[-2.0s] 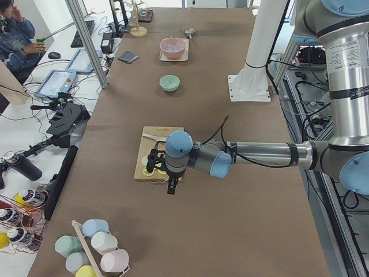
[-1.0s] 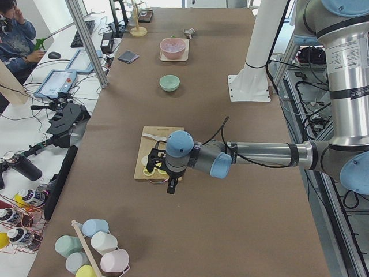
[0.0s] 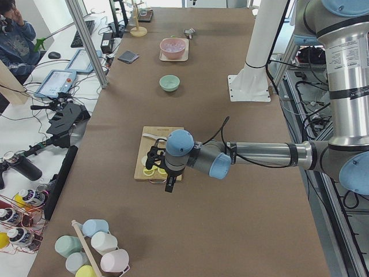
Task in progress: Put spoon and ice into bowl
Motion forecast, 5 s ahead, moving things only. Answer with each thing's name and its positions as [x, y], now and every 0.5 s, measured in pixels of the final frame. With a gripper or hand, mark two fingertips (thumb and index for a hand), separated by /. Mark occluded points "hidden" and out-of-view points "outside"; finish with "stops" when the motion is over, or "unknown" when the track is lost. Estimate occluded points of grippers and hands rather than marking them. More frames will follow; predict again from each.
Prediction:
left gripper: [168, 192]/[169, 190] [167, 189]/[168, 187] [167, 185]/[167, 183] [158, 174]/[159, 172] [150, 162]/[150, 161] [141, 151]/[142, 149] stops
right gripper: outside outside outside outside outside [172, 27]/[174, 27] [173, 39]/[175, 39] [174, 47]/[176, 47] [174, 49]/[176, 49] stops
person's left hand: [12, 13]/[12, 5] [7, 11]/[7, 3] [3, 9]/[3, 2] [15, 24]/[15, 19] [28, 38]/[27, 37] [40, 52]/[39, 54] stops

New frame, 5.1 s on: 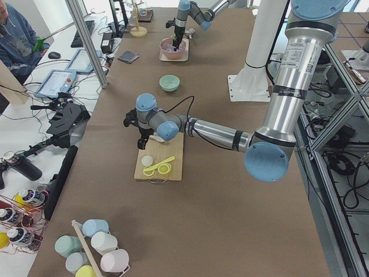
white spoon: [156, 138] [156, 138] [156, 138] [156, 138] [156, 138] [156, 138] [156, 132] [156, 125] [156, 117] [162, 94] [167, 73]
clear ice cube: [175, 49] [174, 50] [174, 50] [173, 51] [170, 61] [167, 72] [168, 78] [168, 82] [169, 87] stops
left gripper: [141, 149]/[142, 147] [141, 150]/[141, 147] [141, 150]/[141, 148] [140, 150]/[141, 148] [143, 147]/[144, 144] [147, 143]/[148, 140] [148, 136]/[149, 132] [149, 128]/[150, 125] [150, 118]/[151, 116] [157, 95]/[158, 93] [164, 74]/[164, 72]
right gripper: [174, 50]/[176, 51] [173, 50]/[175, 51] [173, 50]/[175, 51] [172, 50]/[174, 51] [169, 60]/[172, 61] [166, 72]/[169, 72] [167, 65]/[171, 65] [168, 56]/[173, 55] [169, 48]/[176, 46] [174, 42]/[178, 41] [178, 37]/[179, 37]

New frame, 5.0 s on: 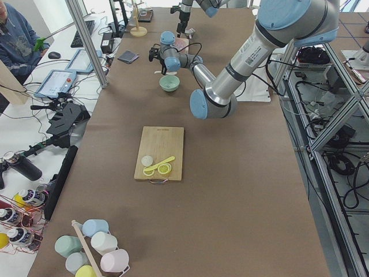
white spoon: [167, 73] [166, 81] hidden hidden hidden [166, 83] stops
left gripper: [164, 74]/[164, 72] [164, 81]/[164, 78] [157, 95]/[157, 91] [148, 110]/[148, 106] [152, 148]/[152, 145] [156, 175]/[157, 173] [159, 186]/[160, 184] [161, 195]/[162, 192] [160, 194]/[161, 191] [159, 192]/[160, 190] [158, 191]/[158, 189]
right gripper: [178, 37]/[179, 37] [180, 32]/[181, 32] [181, 25]/[183, 25] [182, 17]/[184, 17] outside outside outside outside outside outside outside

